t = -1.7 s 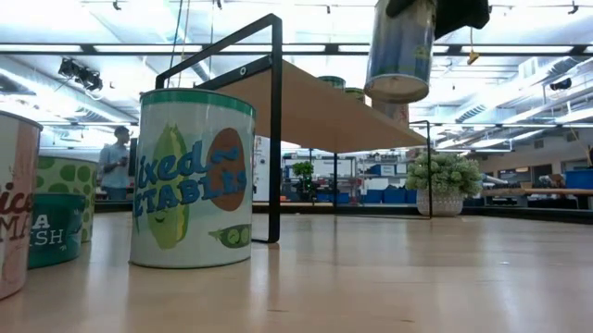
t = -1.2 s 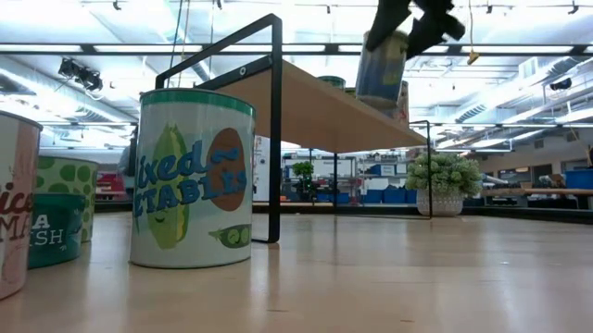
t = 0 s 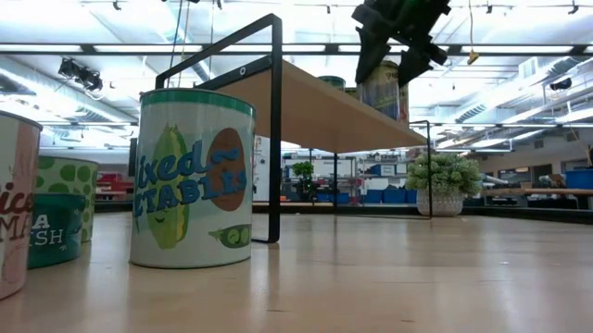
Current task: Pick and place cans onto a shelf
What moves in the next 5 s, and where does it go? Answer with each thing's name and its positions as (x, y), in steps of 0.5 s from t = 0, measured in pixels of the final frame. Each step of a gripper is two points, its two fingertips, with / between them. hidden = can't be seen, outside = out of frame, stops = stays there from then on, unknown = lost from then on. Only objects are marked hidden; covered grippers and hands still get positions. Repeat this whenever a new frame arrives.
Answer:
green dotted peas can: (60, 201) (60, 201) (60, 201) (60, 201) (60, 201) (60, 201) (60, 201) (60, 201) (60, 201) (59, 200) (41, 192)
robot's left gripper: (200, 8)/outside (199, 7)/outside (193, 3)/outside outside (102, 5)/outside outside outside outside (18, 195)/outside (63, 204)/outside (62, 210)/outside
robot's right gripper: (356, 83)/(386, 93) (357, 65)/(386, 76) (359, 57)/(387, 71) (368, 31)/(393, 50) (375, 28)/(397, 50) outside/(372, 10) outside outside outside outside outside

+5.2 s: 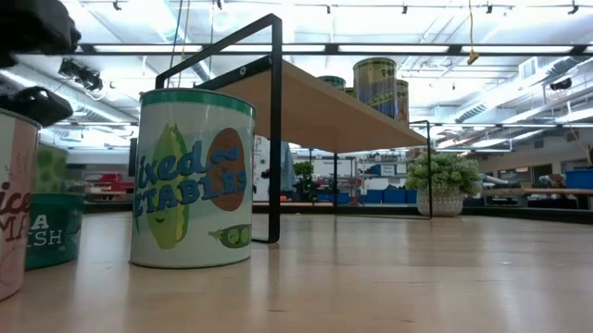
green dotted peas can: (30, 187) hidden hidden (231, 1) (255, 52) (266, 73) (268, 78) (271, 81) (291, 81) (309, 92) (320, 91)
robot's left gripper: (31, 199)/outside outside outside (227, 7)/outside (258, 75)/(263, 51) (268, 87)/(276, 68) (267, 87)/(275, 71) (268, 92)/(276, 77) (286, 92)/(296, 77) (301, 108)/(310, 96) (311, 103)/(321, 92)
robot's right gripper: outside outside outside outside (366, 47)/(384, 66) (350, 67)/(366, 79) (351, 78)/(367, 88) (395, 25)/(408, 45) (405, 14)/(419, 35) (403, 14)/(417, 34) (398, 9)/(413, 31)

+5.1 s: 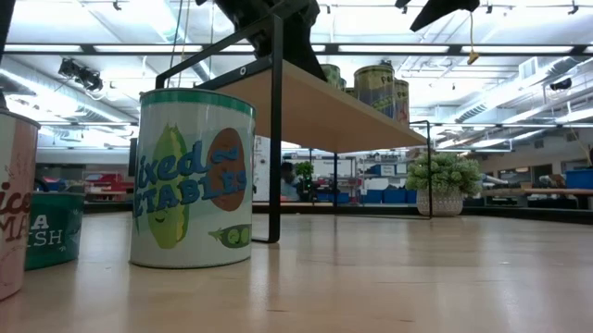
green dotted peas can: (322, 91) (323, 95) (324, 95) (336, 97) (345, 98) (353, 99) stops
robot's left gripper: (311, 104)/(321, 92) (309, 102)/(323, 86) (287, 94)/(291, 78) (293, 98)/(305, 93) (305, 94)/(321, 86) (285, 28)/outside outside outside outside (60, 59)/outside (111, 112)/(25, 68)
robot's right gripper: (396, 8)/(412, 30) (395, 6)/(410, 29) (394, 5)/(409, 28) (388, 0)/(404, 24) outside/(402, 20) outside/(400, 18) outside/(399, 13) outside outside outside outside

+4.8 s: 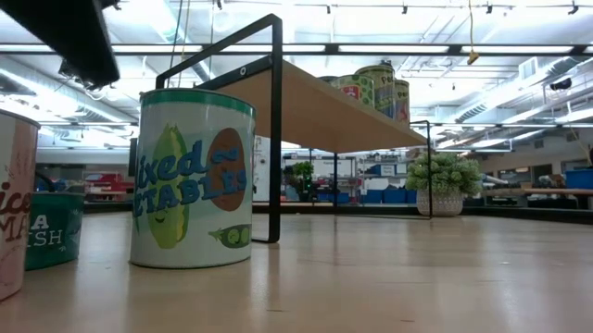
mixed vegetables can: (193, 179) (193, 179) (218, 178) (223, 178) (228, 178) (233, 178) (261, 178) (289, 179) (326, 159) (389, 97) (415, 55)
robot's left gripper: (109, 102)/outside (112, 152)/(58, 148) (156, 155)/(112, 141) (177, 131)/(131, 106) (122, 157)/(60, 144) (174, 148)/(142, 138) (222, 121)/(200, 98) (215, 127)/(193, 106) (218, 85)/(197, 52) outside outside
robot's right gripper: outside outside/(292, 79) (217, 104)/(274, 158) (220, 110)/(273, 158) (257, 121)/(300, 169) (234, 112)/(288, 159) (211, 93)/(271, 154) (218, 105)/(263, 149) (256, 108)/(290, 150) (335, 37)/(343, 89) (376, 21)/(389, 59)

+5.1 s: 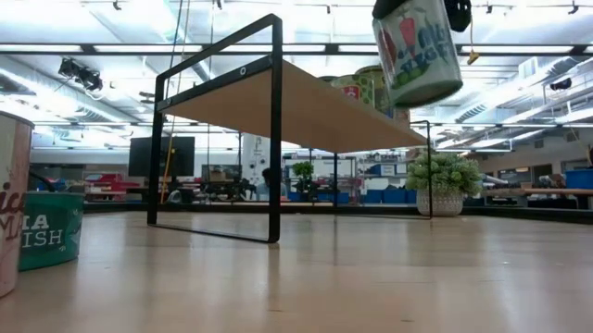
mixed vegetables can: (417, 49) (403, 69) (370, 71) (339, 82) (339, 82) (354, 76) (351, 76) (348, 84) (348, 85) (348, 88) (347, 90)
robot's left gripper: outside outside outside outside outside outside outside outside outside (254, 9)/outside outside
robot's right gripper: (375, 21)/(390, 56) (371, 52)/(387, 66) (343, 53)/(358, 66) (313, 64)/(330, 77) (313, 64)/(329, 77) (328, 52)/(344, 67) (323, 56)/(340, 71) (321, 60)/(340, 74) (335, 40)/(338, 50) (343, 64)/(345, 63) (325, 13)/(331, 28)

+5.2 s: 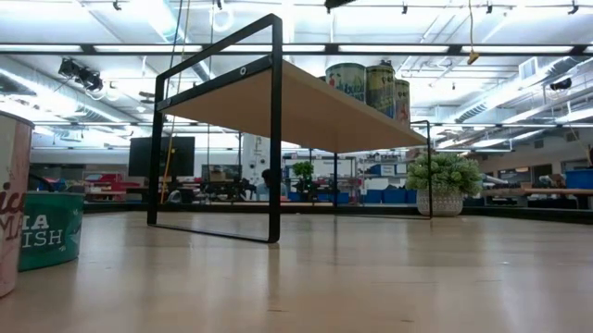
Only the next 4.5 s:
diced tomatoes can: (5, 203) (5, 203) (5, 203) (5, 203) (10, 205) (16, 206) (34, 209) (49, 212) (83, 144) (107, 93)
robot's right gripper: outside/(326, 7) outside outside outside outside outside/(119, 106) outside/(128, 183) outside/(90, 201) outside/(114, 181) outside/(180, 69)

